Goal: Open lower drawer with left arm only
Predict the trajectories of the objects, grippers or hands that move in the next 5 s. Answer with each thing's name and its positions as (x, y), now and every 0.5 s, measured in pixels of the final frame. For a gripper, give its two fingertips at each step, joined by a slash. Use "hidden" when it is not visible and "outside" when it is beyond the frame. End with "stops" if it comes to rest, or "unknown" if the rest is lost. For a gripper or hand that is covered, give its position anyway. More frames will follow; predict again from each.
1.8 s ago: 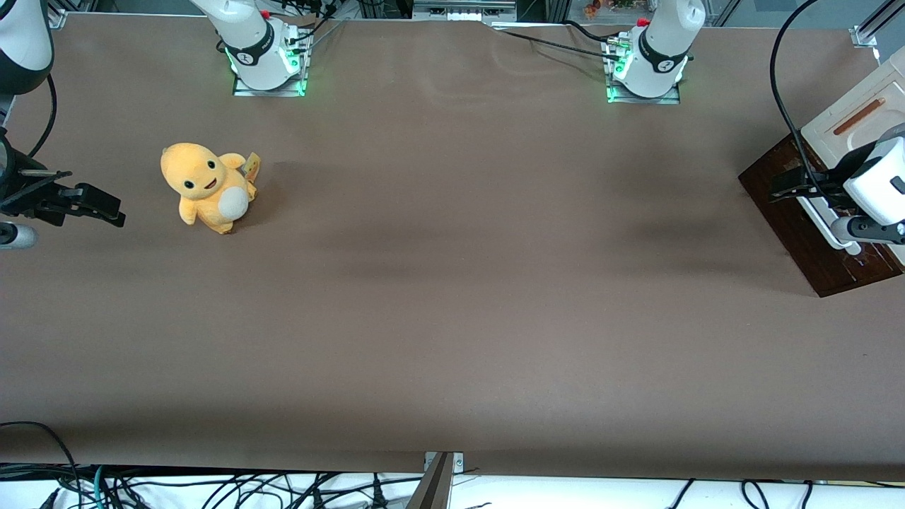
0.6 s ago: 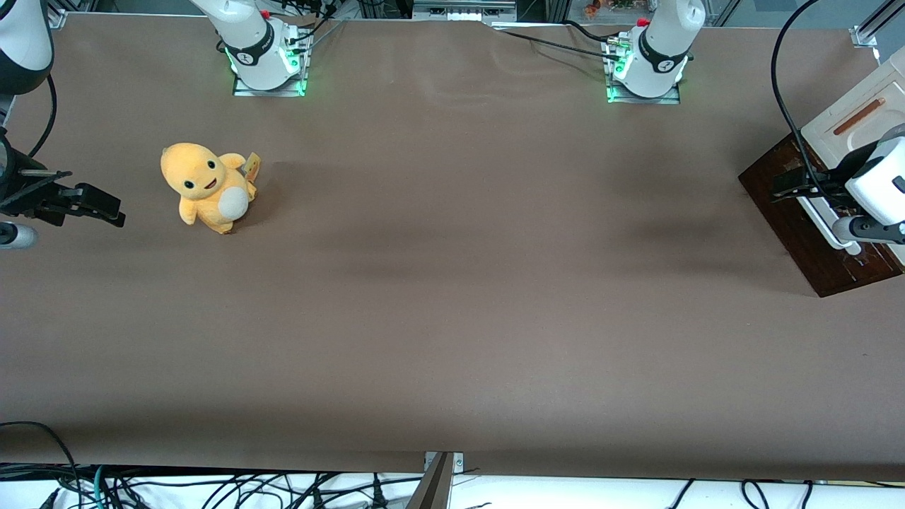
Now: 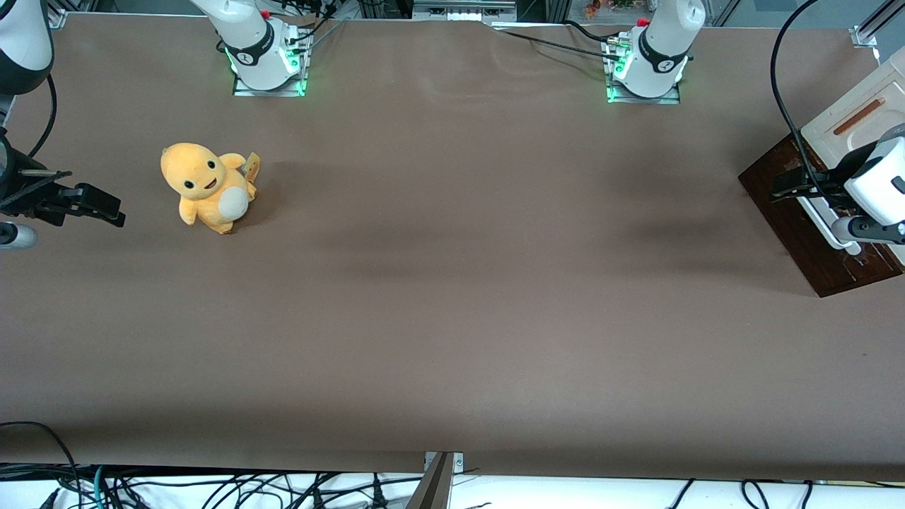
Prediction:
gripper: (772, 196)/(828, 201) (773, 196)/(830, 201) (781, 198)/(841, 200) (770, 209)/(834, 206) (767, 226)/(830, 216) (763, 237)/(823, 224) (771, 246)/(827, 229) (769, 255)/(818, 235) (770, 257)/(813, 236) (785, 255)/(826, 234) (783, 253)/(820, 231)

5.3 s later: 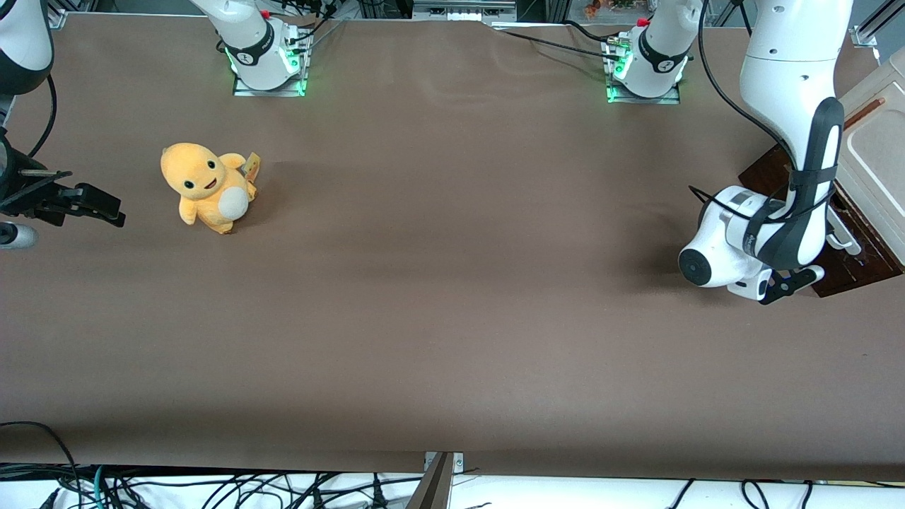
dark wooden drawer with white handle: (851, 209) (851, 209) (851, 209) (851, 209) (851, 209) (849, 210) (845, 211) (840, 212) (835, 214) (828, 215) (825, 215)
gripper: (792, 250)/(829, 228) (799, 246)/(835, 224) (806, 237)/(840, 214) (817, 227)/(841, 211) (823, 222)/(836, 214) (822, 221)/(830, 217) (817, 223)/(824, 218) (812, 225)/(820, 220) (805, 227)/(813, 222) (799, 230)/(806, 225) (796, 231)/(803, 226)

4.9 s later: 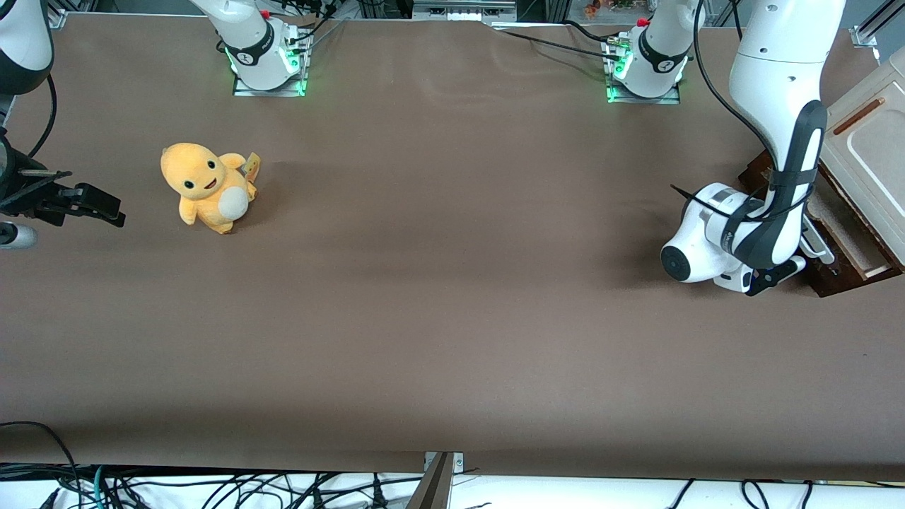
gripper: (797, 230)/(804, 225) (788, 229)/(795, 224) (787, 230)/(794, 225) (783, 230)/(790, 226) (775, 228)/(786, 220) (758, 233)/(788, 211) (746, 238)/(777, 215) (720, 248)/(755, 227) (699, 258)/(741, 239) (701, 244)/(752, 230) (707, 241)/(757, 237)

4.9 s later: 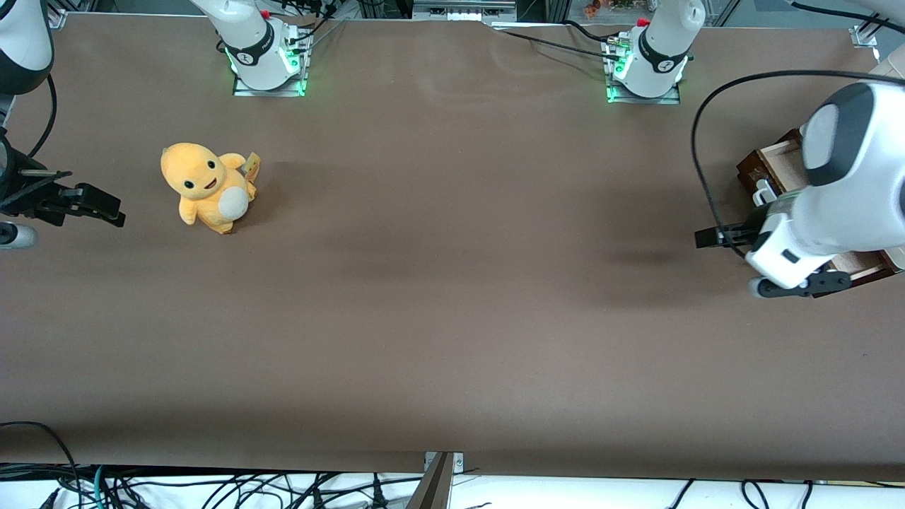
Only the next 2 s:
gripper: (700, 241)/(750, 235) (724, 240)/(777, 236) (752, 240)/(806, 236) (762, 238)/(818, 237) (770, 238)/(826, 237)

